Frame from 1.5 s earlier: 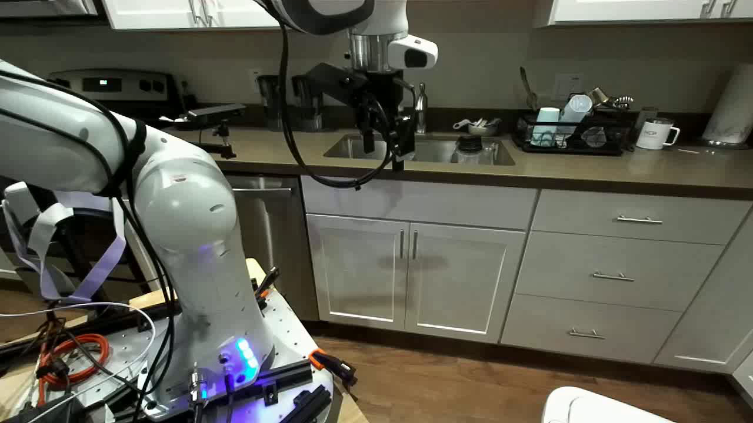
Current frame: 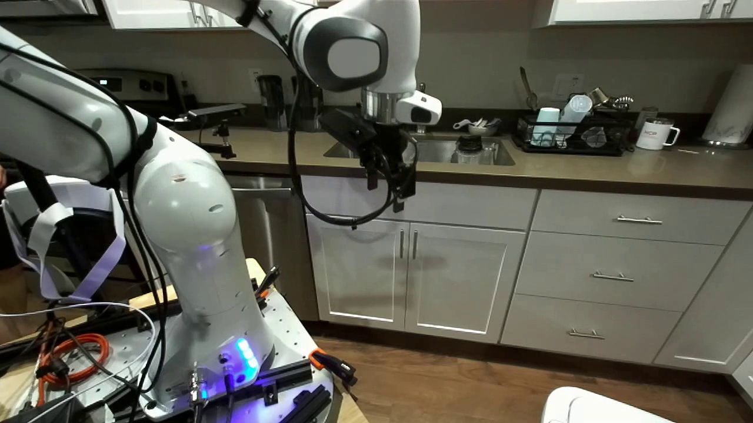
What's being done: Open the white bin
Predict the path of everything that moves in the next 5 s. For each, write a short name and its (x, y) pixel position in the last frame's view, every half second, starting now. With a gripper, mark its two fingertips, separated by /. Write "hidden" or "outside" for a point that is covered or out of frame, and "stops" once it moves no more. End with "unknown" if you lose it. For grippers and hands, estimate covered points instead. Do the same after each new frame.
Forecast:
white bin lid: (607, 416) (607, 416) (607, 416) (607, 416) (607, 416) (607, 416) (607, 416) (632, 412) (661, 408) (634, 411) (607, 414)
black robot gripper: (372, 189)/(398, 211) (423, 252)/(450, 277) (473, 301)/(503, 331) outside outside outside outside outside outside outside (485, 270)/(514, 296)

